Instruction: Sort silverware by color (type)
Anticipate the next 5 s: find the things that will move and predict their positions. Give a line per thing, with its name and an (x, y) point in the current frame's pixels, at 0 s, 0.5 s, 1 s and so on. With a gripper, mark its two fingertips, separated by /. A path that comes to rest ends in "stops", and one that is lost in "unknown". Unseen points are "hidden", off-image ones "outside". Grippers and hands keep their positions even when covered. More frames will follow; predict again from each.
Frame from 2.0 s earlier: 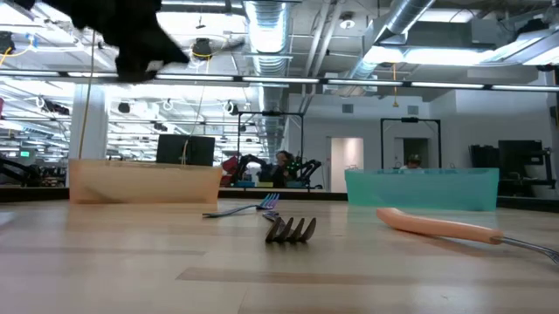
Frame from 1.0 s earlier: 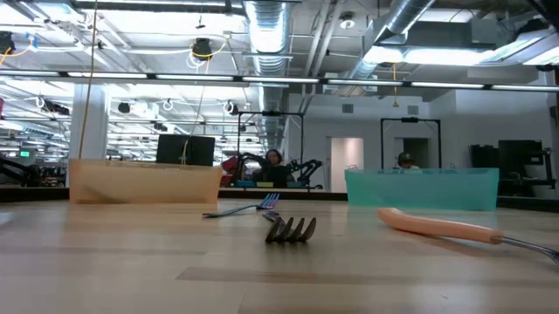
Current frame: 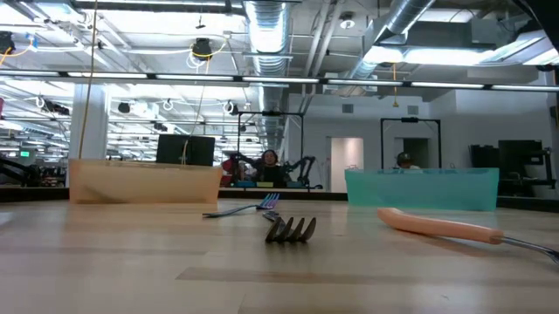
black-handled fork: hidden hidden hidden hidden hidden hidden hidden hidden hidden (177, 61) (167, 86)
robot's left gripper: outside outside outside outside outside outside outside outside (129, 19)/(129, 19) (113, 49)/(113, 49) (105, 61)/(105, 61)
robot's right gripper: outside outside outside outside outside outside outside outside (194, 30)/(196, 32) (175, 71)/(177, 71) (175, 117)/(177, 116)

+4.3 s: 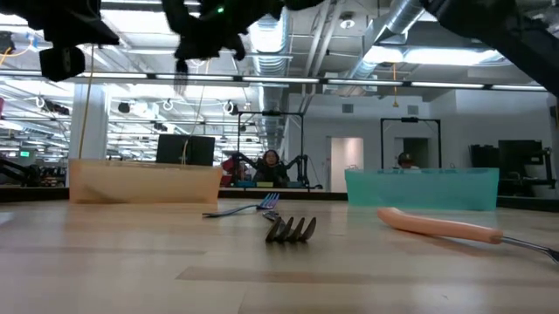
black-handled fork: (181, 51) (171, 76) (162, 102) (152, 127) (152, 139) (150, 146) (146, 148) (142, 149) hidden hidden hidden
robot's left gripper: (118, 43)/(118, 43) (107, 59)/(107, 59) (101, 66)/(101, 66) (102, 70)/(102, 70) (101, 73)/(101, 73) (102, 74)/(102, 74) (102, 76)/(102, 76) (103, 76)/(103, 76) (106, 77)/(106, 77) stops
robot's right gripper: (180, 52)/(181, 52) (173, 103)/(174, 103) (176, 132)/(177, 131) (172, 140)/(173, 139) (179, 163)/(180, 162) (170, 164)/(171, 160) (168, 166)/(170, 161) (161, 166)/(165, 162) (173, 157)/(177, 154) (172, 155)/(176, 152) (203, 79)/(206, 78)

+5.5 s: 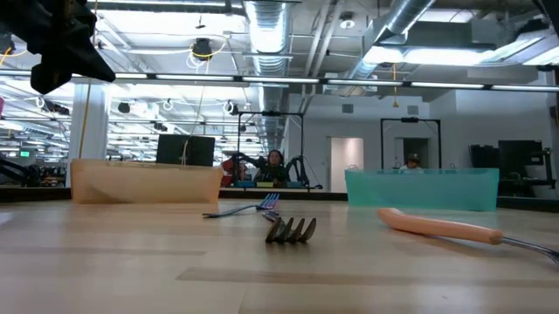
iridescent metal fork: (245, 207) (245, 207) (245, 207) (245, 207) (245, 207) (245, 207) (245, 207) (241, 207) (235, 193) (252, 190) (272, 192)
robot's right gripper: outside (306, 20)/(307, 22) (226, 98)/(223, 99) (241, 156)/(232, 155) (248, 185)/(233, 180) (253, 219)/(239, 211) (250, 218)/(243, 216) (244, 217)/(244, 217) (227, 193)/(227, 193) (238, 190)/(238, 190) (265, 195)/(265, 195)

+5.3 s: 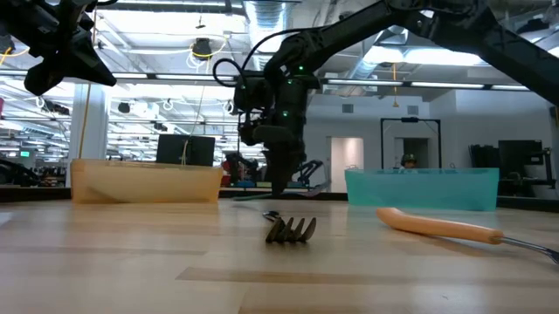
iridescent metal fork: (283, 193) (298, 172) (312, 152) (329, 130) (346, 119) (363, 111) (382, 114) (396, 143) (404, 169) hidden hidden
robot's right gripper: (276, 196)/(277, 196) (276, 177)/(277, 177) (291, 152)/(291, 152) (320, 133)/(321, 133) (346, 115)/(346, 115) (353, 111)/(354, 111) (372, 106)/(373, 106) (389, 146)/(389, 146) (402, 174)/(403, 174) (417, 186)/(417, 186) (417, 190)/(417, 190)

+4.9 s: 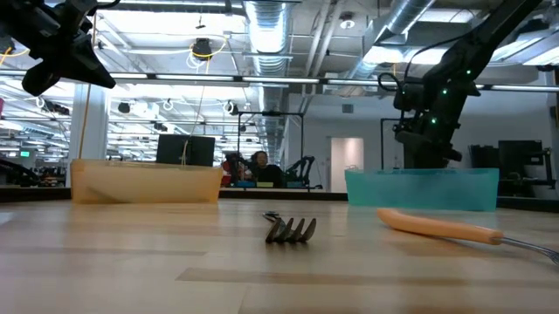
robot's right gripper: (417, 189)/(418, 189) (419, 199)/(420, 199) (419, 199)/(422, 199) (416, 198)/(423, 199) (395, 166)/(402, 168) (374, 116)/(382, 120) (376, 83)/(388, 91) (370, 96)/(392, 113) (406, 144)/(438, 154) (420, 184)/(456, 189) (435, 215)/(474, 218)

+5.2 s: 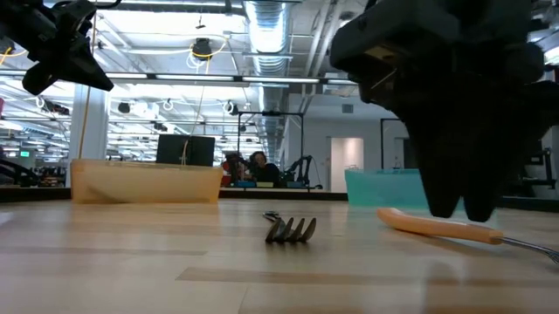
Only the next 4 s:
orange-handled fork: (468, 234) (468, 234) (468, 234) (472, 233) (465, 221) (434, 197) (367, 176) (289, 147) (219, 109)
robot's right gripper: (441, 217)/(477, 219) (452, 218)/(485, 219) (461, 250)/(495, 248) (486, 252)/(498, 250) (475, 242)/(482, 241) (436, 203)/(442, 203) (357, 178)/(363, 179) (263, 157)/(268, 159) (197, 111)/(201, 116)

